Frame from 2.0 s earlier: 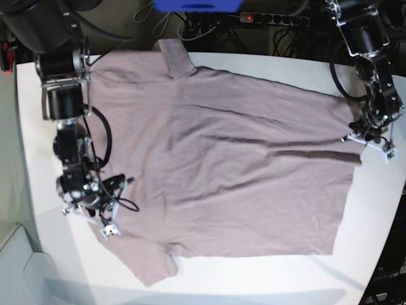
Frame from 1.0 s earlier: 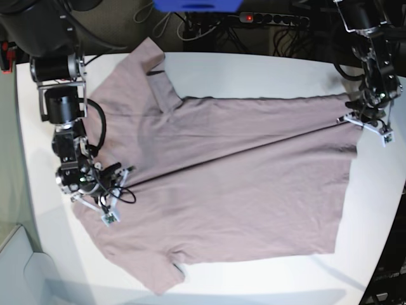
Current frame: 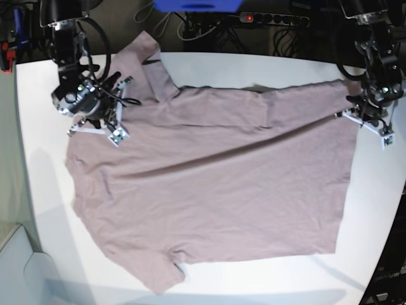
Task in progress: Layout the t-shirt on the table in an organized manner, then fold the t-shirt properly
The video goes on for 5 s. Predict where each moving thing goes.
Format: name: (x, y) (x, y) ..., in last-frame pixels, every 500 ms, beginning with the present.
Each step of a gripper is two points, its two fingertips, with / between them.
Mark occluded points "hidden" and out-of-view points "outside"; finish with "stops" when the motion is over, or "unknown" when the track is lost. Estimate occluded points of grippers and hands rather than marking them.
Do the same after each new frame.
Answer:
mauve t-shirt: (203, 170) (200, 166) (203, 166) (210, 164) stops
robot's left gripper: (360, 120)/(360, 121) (350, 92)/(350, 92) (355, 97)/(355, 97) (368, 103)/(368, 103) (365, 120)/(355, 121) (401, 95)/(375, 100) (393, 89)/(369, 93) (375, 94)/(366, 95) (369, 95)/(368, 95) (366, 101)/(365, 101) (366, 101)/(365, 101)
robot's right gripper: (113, 113)/(113, 113) (100, 119)/(99, 120) (109, 106)/(109, 107) (104, 95)/(104, 95) (112, 91)/(97, 102) (94, 89)/(77, 99) (90, 88)/(73, 99) (90, 79)/(73, 90) (113, 61)/(94, 71) (121, 59)/(99, 70) (136, 63)/(115, 73)

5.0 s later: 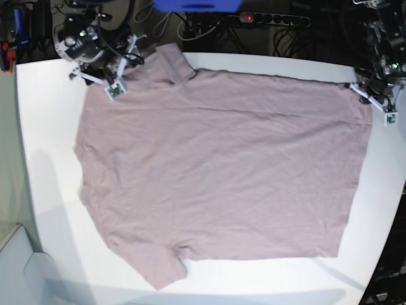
mauve t-shirt: (212, 163) (212, 163) (213, 165) (212, 168) (209, 180) (208, 186) (208, 189) stops
robot's left gripper: (366, 101)/(365, 101) (373, 100)/(371, 100) (380, 116)/(379, 116) (397, 126)/(396, 127) (389, 124)/(388, 124) (380, 134)/(379, 134) (370, 149)/(369, 150) (369, 161)/(368, 161) (363, 162)/(362, 162) (364, 163)/(363, 164) (369, 156)/(357, 160)
robot's right gripper: (136, 63)/(115, 73) (127, 70)/(124, 71) (110, 78)/(109, 79) (89, 95)/(88, 96) (82, 120)/(81, 121) (93, 146)/(92, 147) (97, 156)/(96, 157) (103, 158)/(102, 159) (103, 167)/(102, 167) (102, 170)/(101, 171) (107, 158)/(88, 171)

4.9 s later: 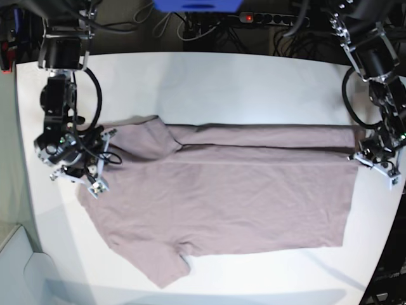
mauve t-shirt: (208, 191) (208, 191) (208, 191) (208, 191) (208, 191) (208, 191) (209, 193) (210, 198) (211, 205) (212, 204) (215, 185)
robot's left gripper: (366, 161)/(360, 162) (376, 157)/(356, 162) (379, 149)/(358, 153) (391, 136)/(370, 142) (384, 129)/(364, 136) (377, 133)/(357, 140) (361, 136)/(359, 137) (368, 136)/(367, 137) (379, 171)/(378, 171) (382, 177)/(381, 177) (374, 130)/(373, 130)
robot's right gripper: (107, 160)/(93, 169) (90, 140)/(69, 152) (93, 126)/(73, 137) (87, 131)/(84, 133) (85, 131)/(84, 132) (85, 131)/(84, 132) (84, 132)/(83, 132) (74, 144)/(73, 144) (65, 177)/(64, 177) (69, 175)/(68, 176) (83, 128)/(82, 129)

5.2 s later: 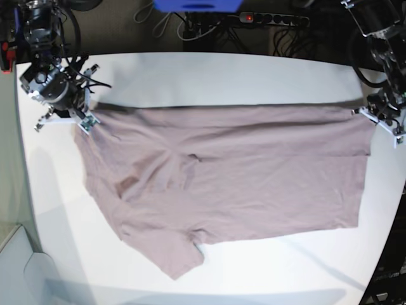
mauve t-shirt: (216, 176) (213, 157) (211, 148) (211, 146) stops
robot's left gripper: (372, 115)/(371, 116) (371, 98)/(370, 98) (372, 94)/(371, 94) (372, 93)/(371, 94) (382, 94)/(365, 95) outside/(397, 124) (401, 127)/(384, 133) (401, 128)/(384, 134) (402, 129)/(385, 135) (398, 166)/(383, 174) (383, 187)/(371, 196)
robot's right gripper: (83, 112)/(82, 113) (71, 90)/(70, 91) (75, 70)/(74, 71) (70, 72)/(69, 73) (61, 72)/(46, 82) (40, 131)/(21, 141) (94, 203)/(75, 212) (121, 198)/(103, 206) (116, 197)/(99, 201) (109, 196)/(108, 196) (108, 196)/(107, 197)

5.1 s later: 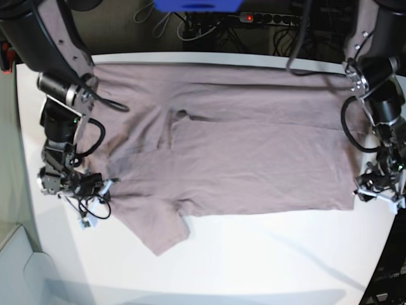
mauve t-shirt: (211, 144) (211, 144) (210, 143) (210, 141) (210, 139) (209, 135) (209, 128) (213, 123) (214, 122) (216, 121) (219, 120)
robot's left gripper: (373, 192)/(359, 199) (363, 184)/(349, 190) (358, 183)/(343, 187) (346, 185)/(345, 186) (349, 187)/(348, 187) (341, 187)/(340, 187) (347, 188)/(346, 189) (363, 183)/(362, 183) (362, 177)/(361, 177) (361, 174)/(360, 174) (368, 172)/(367, 172)
robot's right gripper: (109, 196)/(108, 196) (109, 196)/(108, 196) (109, 194)/(108, 194) (110, 193)/(109, 193) (93, 191)/(92, 192) (79, 180)/(78, 181) (73, 165)/(72, 165) (69, 150)/(68, 150) (75, 131)/(74, 131) (68, 144)/(61, 146) (88, 153)/(70, 160)

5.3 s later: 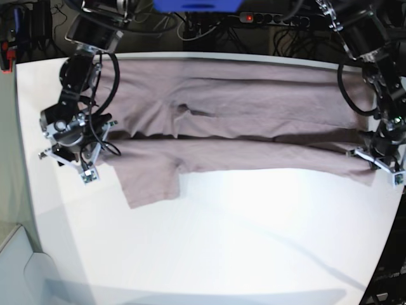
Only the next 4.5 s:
mauve t-shirt: (221, 120) (223, 120) (224, 121) (224, 120) (220, 117) (214, 115) (209, 112) (207, 108) (204, 108) (203, 107)
robot's left gripper: (372, 166)/(371, 166) (371, 163)/(370, 163) (371, 163)/(371, 163) (374, 166)/(373, 166) (370, 152)/(369, 152) (355, 127)/(354, 127) (353, 129)/(352, 129) (354, 133)/(353, 133) stops
robot's right gripper: (97, 150)/(80, 157) (106, 155)/(89, 163) (102, 156)/(100, 157) (95, 159)/(93, 160) (97, 153)/(95, 154) (93, 153)/(91, 154) (82, 150)/(80, 151) (74, 135)/(72, 136) (87, 118)/(85, 120) (87, 114)/(85, 115)

